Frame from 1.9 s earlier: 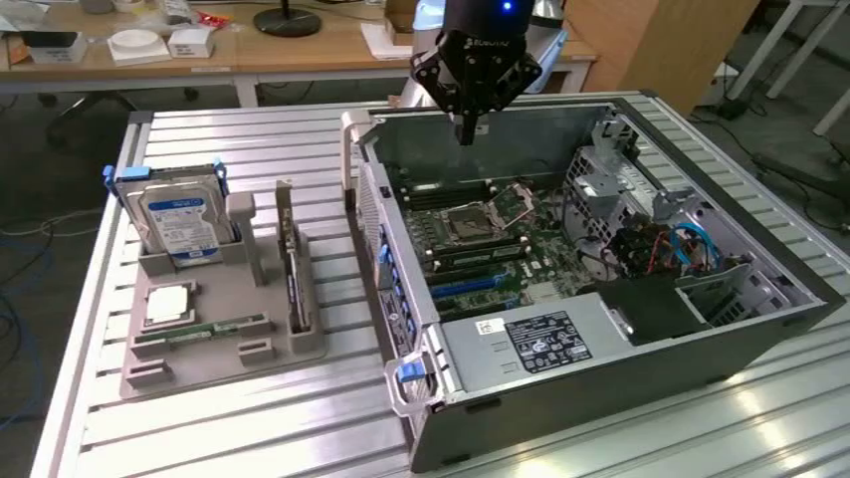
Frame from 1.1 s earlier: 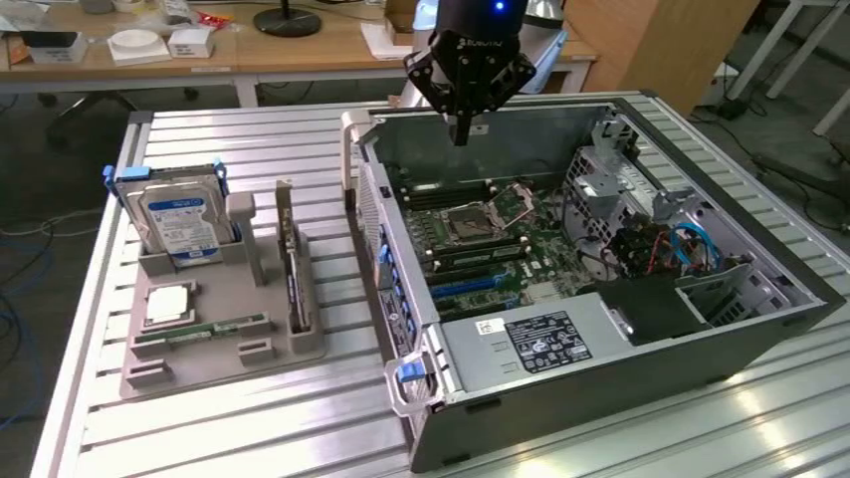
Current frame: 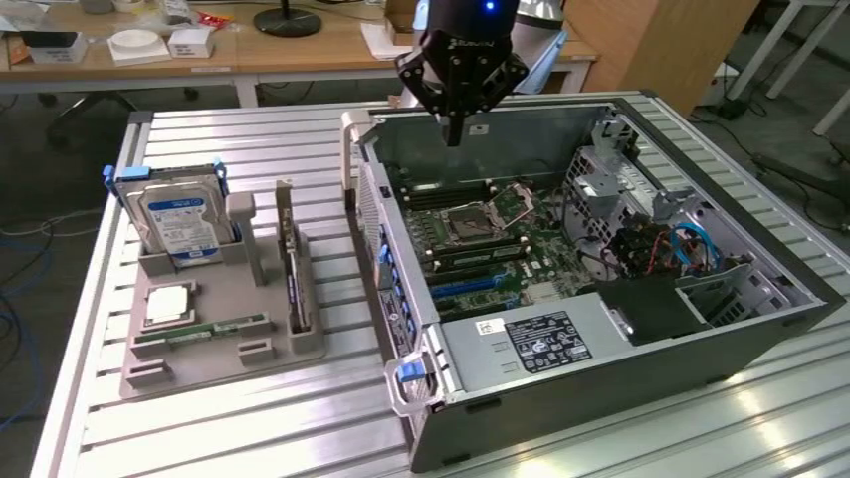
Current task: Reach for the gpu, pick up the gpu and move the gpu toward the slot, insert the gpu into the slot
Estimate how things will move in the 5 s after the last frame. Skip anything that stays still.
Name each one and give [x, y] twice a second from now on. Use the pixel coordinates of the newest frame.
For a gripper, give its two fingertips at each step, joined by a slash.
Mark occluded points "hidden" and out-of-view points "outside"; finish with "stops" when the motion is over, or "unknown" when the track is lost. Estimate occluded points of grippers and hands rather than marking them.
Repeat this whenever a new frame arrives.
gripper: [450, 142]/[449, 142] [447, 142]/[447, 142] [444, 143]/[444, 143] [442, 143]/[442, 143] [439, 143]/[439, 143] [436, 143]/[436, 143] [433, 144]/[432, 144] [429, 144]/[429, 144] [426, 145]/[425, 145] [422, 145]/[422, 145] [418, 145]/[418, 145]

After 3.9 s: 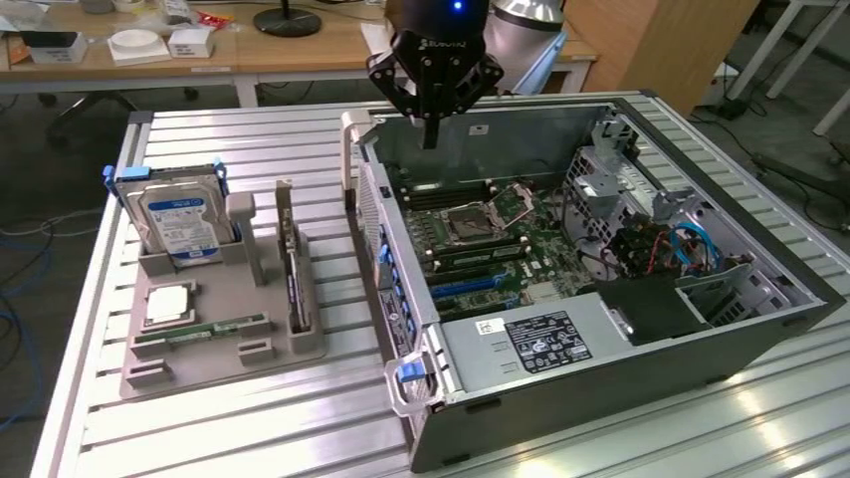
gripper: [426, 144]/[426, 144] [423, 145]/[422, 145] [419, 145]/[419, 145] [415, 146]/[415, 146] [411, 146]/[411, 146] [407, 147]/[407, 147] [403, 147]/[403, 147] [399, 147]/[399, 148] [395, 148]/[395, 148] [391, 148]/[390, 149] [387, 149]/[386, 149]

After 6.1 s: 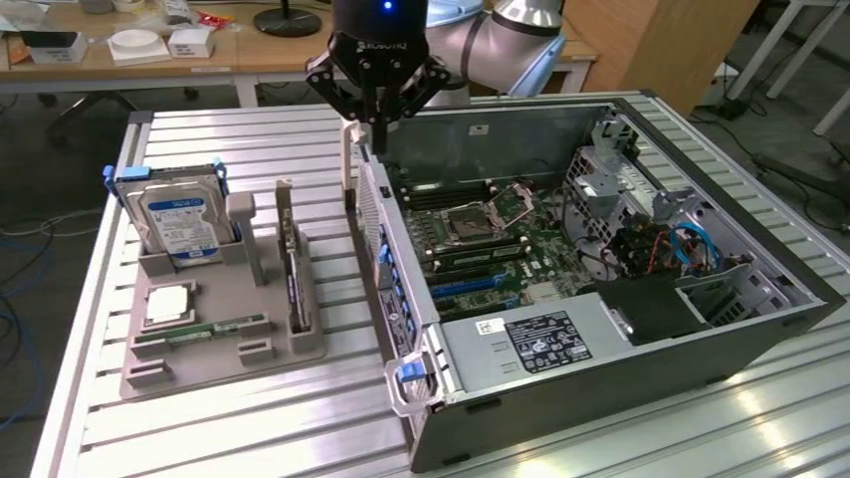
gripper: [377, 150]/[377, 150] [372, 151]/[371, 151] [365, 151]/[365, 151] [359, 152]/[359, 152] [353, 153]/[352, 153] [346, 153]/[346, 153] [340, 154]/[340, 154] [334, 155]/[334, 155] [329, 155]/[329, 155] [324, 156]/[324, 156] [319, 156]/[319, 156]

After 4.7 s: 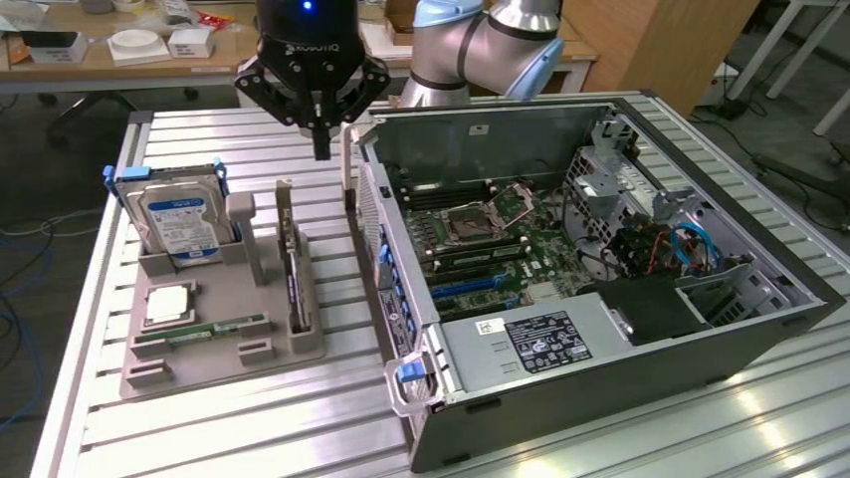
gripper: [322, 156]/[322, 156] [317, 157]/[316, 157] [311, 157]/[311, 158] [304, 158]/[304, 158] [297, 159]/[297, 159] [289, 160]/[289, 160] [282, 161]/[282, 161] [274, 162]/[274, 162] [267, 163]/[267, 163] stops

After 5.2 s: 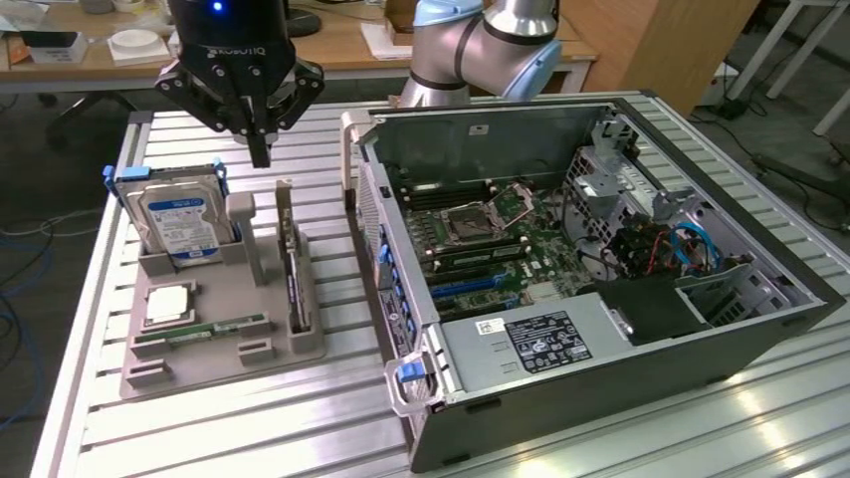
gripper: [262, 163]/[262, 163] [262, 163]/[262, 163] [273, 163]/[251, 164] [282, 162]/[241, 163] [291, 159]/[231, 162] [292, 159]/[225, 163] [293, 163]/[227, 169] [294, 169]/[228, 175] [294, 172]/[229, 178] [294, 175]/[230, 181] [295, 177]/[230, 185]

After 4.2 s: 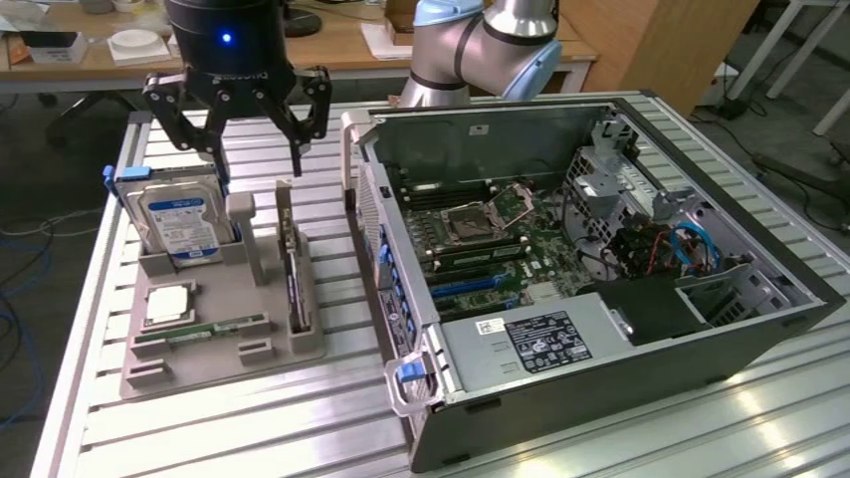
gripper: [294, 173]/[229, 179] [294, 176]/[230, 183] [294, 178]/[230, 186] [295, 181]/[231, 190] [296, 187]/[233, 196] [296, 193]/[234, 202] [298, 197]/[237, 206] [299, 201]/[239, 210] [300, 206]/[240, 215] [301, 211]/[242, 220] [302, 215]/[243, 225]

